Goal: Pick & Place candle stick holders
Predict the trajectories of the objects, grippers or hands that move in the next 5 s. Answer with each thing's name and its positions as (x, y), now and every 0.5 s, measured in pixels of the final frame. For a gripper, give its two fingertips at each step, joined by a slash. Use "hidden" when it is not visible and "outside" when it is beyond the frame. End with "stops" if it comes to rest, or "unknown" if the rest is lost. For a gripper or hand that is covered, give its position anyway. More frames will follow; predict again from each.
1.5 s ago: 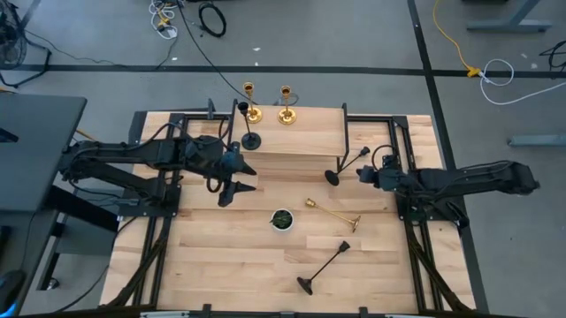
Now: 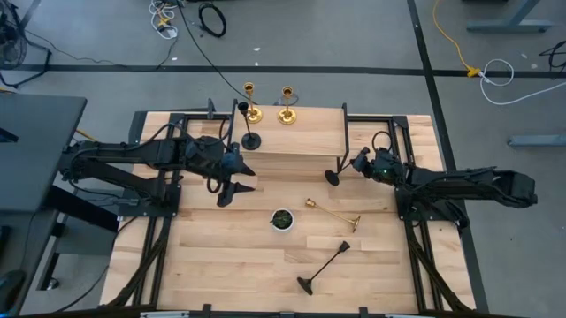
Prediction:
robot's right gripper: (349, 160)/(353, 163) (347, 161)/(351, 164) (346, 159)/(349, 162) (346, 161)/(347, 161) (346, 163)/(346, 163) (347, 167)/(347, 167) (346, 161)/(350, 163) (343, 162)/(346, 164) (342, 161)/(345, 162) (339, 161)/(342, 163) (336, 164)/(336, 164)

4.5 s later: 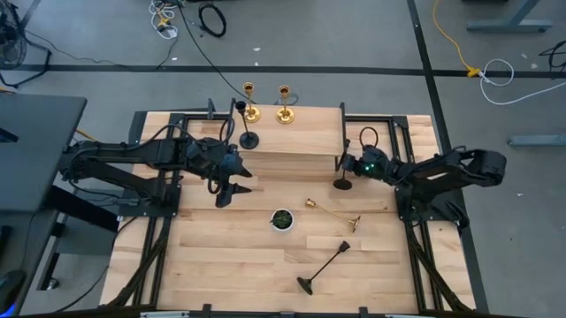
black candlestick holder: (344, 166) (345, 164) (351, 159) (360, 139) (364, 128) (370, 127) (341, 133) (307, 123) (280, 114) (278, 113) (279, 120)
robot's left gripper: (252, 178)/(251, 190) (252, 178)/(251, 191) (252, 178)/(251, 191) (252, 175)/(252, 188) (256, 170)/(256, 183) (257, 165)/(258, 178) stops
robot's right gripper: (339, 161)/(342, 163) (336, 164)/(336, 164) (343, 155)/(343, 155) (351, 134)/(351, 134) (355, 124)/(355, 124) (361, 125)/(361, 125) (332, 132)/(332, 132) (297, 123)/(297, 123) (272, 113)/(272, 113) (269, 112)/(269, 112) (270, 108)/(270, 106)

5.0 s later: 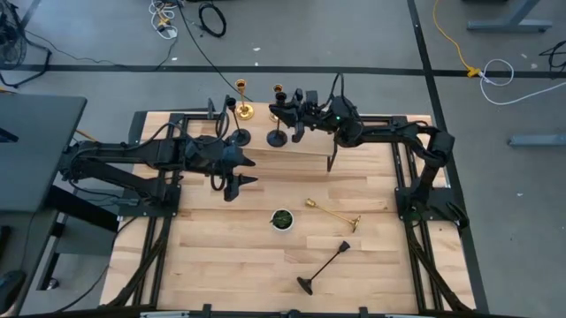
robot's right gripper: (270, 108)/(270, 107) (269, 111)/(269, 109) (267, 112)/(268, 111) (268, 112)/(268, 110) (267, 113)/(267, 112) (266, 117)/(267, 114) (265, 120)/(268, 111) (267, 112)/(271, 104) stops

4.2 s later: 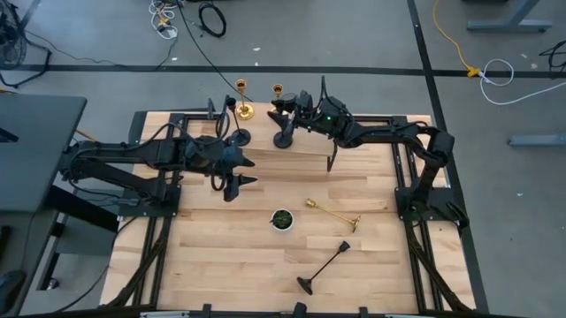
robot's right gripper: (267, 112)/(272, 103) (266, 114)/(272, 102) (267, 111)/(274, 100) (266, 113)/(272, 101) (266, 112)/(273, 99) (266, 111)/(274, 98) (270, 102)/(278, 89) (262, 106)/(269, 92) (260, 108)/(267, 94) (263, 108)/(268, 93) (274, 118)/(279, 100)

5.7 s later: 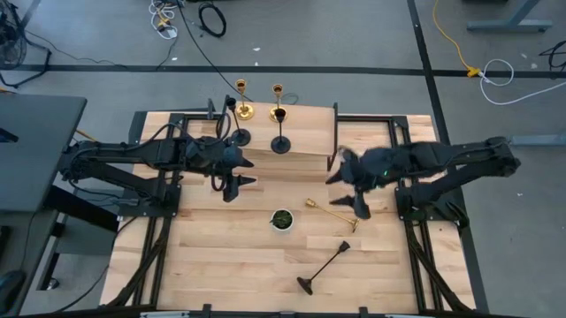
gold candlestick holder: (334, 215) (334, 215) (334, 215) (334, 215) (334, 214) (334, 214) (334, 213) (332, 210) (329, 205) (325, 186) (325, 150)
robot's right gripper: (330, 204)/(327, 185) (332, 221)/(335, 204) (326, 221)/(329, 206) (326, 217)/(329, 205) (322, 215)/(325, 204) (323, 218)/(326, 207) (323, 216)/(326, 208) (324, 212)/(324, 212) (320, 212)/(320, 211) (312, 184)/(312, 184) (312, 139)/(312, 139)

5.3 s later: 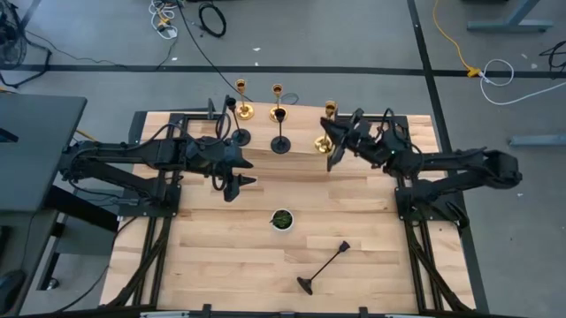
gold candlestick holder: (326, 128) (322, 118) (318, 107) (315, 101) stops
robot's right gripper: (321, 120)/(321, 119) (314, 103)/(315, 103) (307, 97)/(307, 97) (310, 93)/(310, 93) (310, 93)/(310, 92) (309, 95)/(310, 93) (308, 96)/(311, 91) (306, 99)/(313, 89) (308, 100)/(315, 88) (321, 113)/(329, 99) (333, 168)/(334, 151)

